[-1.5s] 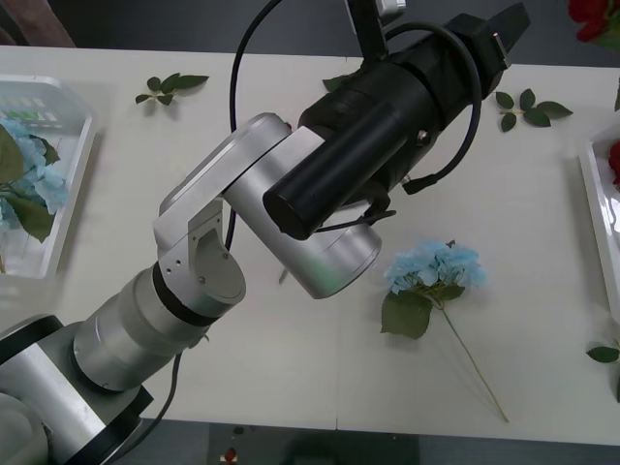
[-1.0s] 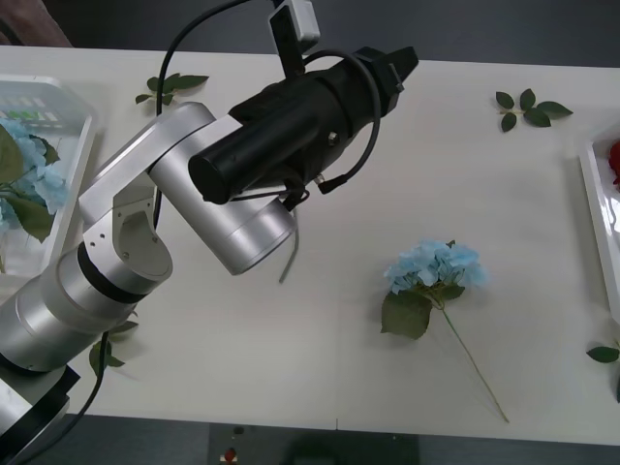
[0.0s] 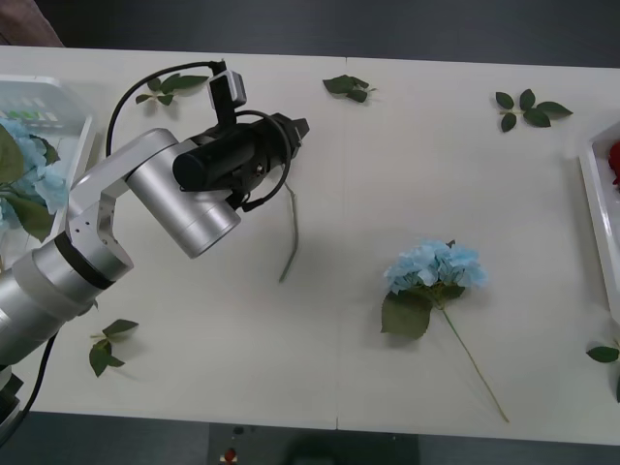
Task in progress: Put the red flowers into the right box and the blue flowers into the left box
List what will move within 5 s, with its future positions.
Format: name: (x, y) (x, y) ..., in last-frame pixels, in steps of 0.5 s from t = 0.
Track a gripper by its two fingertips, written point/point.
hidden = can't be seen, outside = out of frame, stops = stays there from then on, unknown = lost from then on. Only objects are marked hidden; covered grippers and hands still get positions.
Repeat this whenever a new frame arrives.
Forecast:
left gripper: (306, 125)/(271, 126) (313, 141)/(276, 144) (320, 158)/(282, 162) (326, 169)/(285, 173) (325, 173)/(286, 177) (314, 178)/(292, 180) (306, 182)/(295, 183) (310, 184)/(291, 184) (318, 183)/(286, 181) stops
right gripper: outside outside outside outside (574, 216)/(579, 213) (554, 227)/(558, 224) (526, 239)/(530, 236) (505, 237)/(522, 225) (501, 226)/(530, 202) (519, 216)/(532, 195) (539, 191)/(538, 177)

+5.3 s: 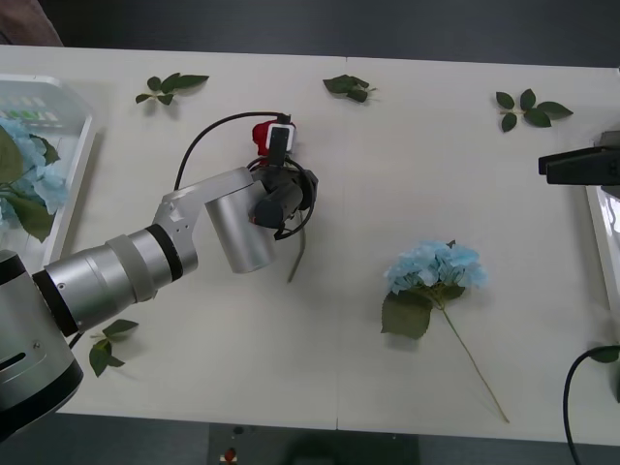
red rose with curved stem: (284, 190) (292, 182) (316, 159) (391, 100) (470, 59) (515, 50) (534, 33) (524, 29) (524, 27) (533, 27) (526, 24)
left gripper: (313, 185)/(289, 181) (302, 192)/(294, 189) (326, 168)/(319, 166) (403, 97)/(394, 98) (485, 38)/(475, 41) (536, 25)/(525, 29) (548, 8)/(537, 13) (541, 3)/(531, 8) (540, 3)/(530, 8) (540, 3)/(530, 8) (535, 3)/(525, 7)
right gripper: (547, 173)/(540, 166) (561, 163)/(537, 161) (578, 155)/(540, 159) (593, 145)/(545, 162) (585, 134)/(538, 160) (564, 119)/(519, 145) (540, 115)/(511, 134) (523, 122)/(512, 130) (519, 118)/(509, 127) (558, 93)/(504, 126) (539, 91)/(502, 114)

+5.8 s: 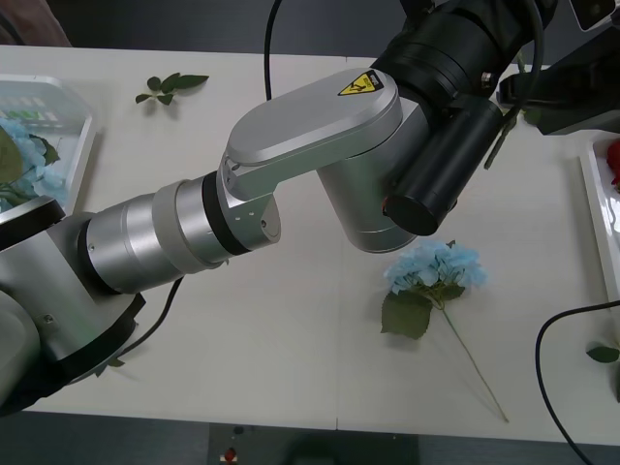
red rose with curved stem: (516, 19) (524, 19) (533, 19) hidden hidden hidden hidden hidden hidden hidden hidden
left gripper: (527, 2)/(516, 6) (534, 2)/(511, 7) (542, 2)/(506, 7) (505, 3)/(467, 8) (439, 4)/(405, 9) (409, 67)/(378, 76) (388, 147)/(360, 158) (360, 190)/(331, 190) (345, 199)/(312, 191) (333, 203)/(297, 188) (313, 227)/(289, 192)
right gripper: (508, 88)/(498, 96) (517, 89)/(508, 96) (527, 90)/(519, 96) outside outside outside outside outside outside outside (578, 239)/(612, 123)

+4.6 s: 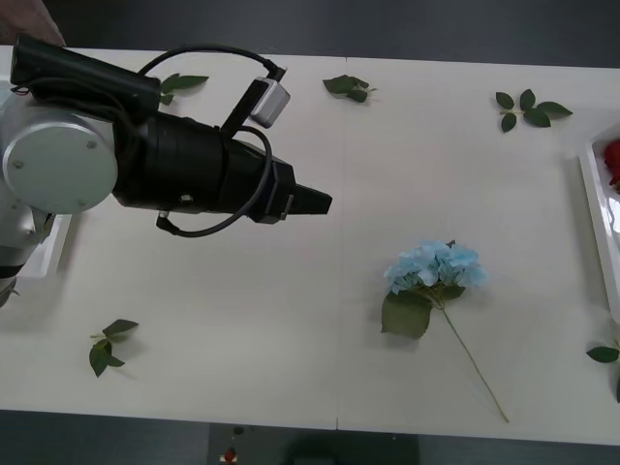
blue hydrangea: (439, 310) (439, 310) (439, 310) (439, 310) (439, 310) (439, 310) (439, 310) (439, 309) (442, 307) (449, 279) (457, 229)
left gripper: (330, 203)/(294, 187) (309, 232)/(288, 194) (319, 245)/(303, 190) (324, 254)/(314, 186) (325, 249)/(315, 179) (326, 244)/(315, 175) stops
right gripper: outside (578, 239)/(612, 123) (531, 286)/(561, 227) (492, 325)/(518, 300) (462, 344)/(486, 323) (443, 354)/(468, 333) (438, 357)/(465, 334) (450, 349)/(464, 338) (463, 340)/(468, 337) (470, 316)/(475, 312) (476, 277)/(480, 272)

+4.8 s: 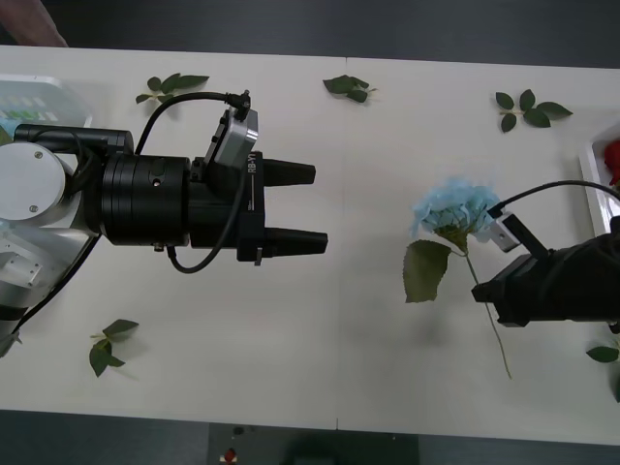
blue hydrangea: (455, 254) (464, 183) (472, 107) (463, 54) (442, 19) (422, 12) (420, 13) (375, 12) (300, 10) (42, 12) hidden
left gripper: (326, 243)/(315, 174) (326, 243)/(315, 174) (330, 251)/(319, 184) (362, 247)/(346, 187) (427, 211)/(401, 157) (464, 207)/(440, 166) (454, 182)/(440, 168) (402, 165)/(394, 164) (324, 155)/(317, 155) (77, 147)/(73, 148) outside
right gripper: (474, 294)/(479, 290) (477, 243)/(479, 237) (472, 178)/(474, 174) (457, 121)/(460, 119) (435, 76)/(438, 74) (418, 64)/(418, 69) (418, 64)/(418, 69) (421, 59)/(416, 71) (425, 51)/(413, 74) (423, 51)/(411, 74) (459, 62)/(451, 73)

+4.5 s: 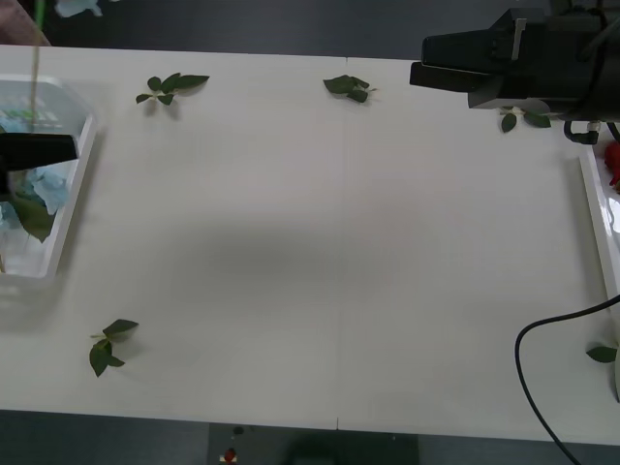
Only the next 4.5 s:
blue hydrangea: (42, 12) hidden hidden hidden (14, 184) stops
left gripper: (77, 147)/(73, 148) outside outside outside outside outside (42, 189)/(34, 180) (148, 199)/(138, 160) (198, 234)/(199, 168) (195, 249)/(201, 175)
right gripper: (423, 51)/(411, 74) (459, 62)/(451, 73) (495, 72)/(491, 72) (532, 132)/(529, 106) (569, 164)/(569, 114) (607, 175)/(610, 117) outside outside outside outside

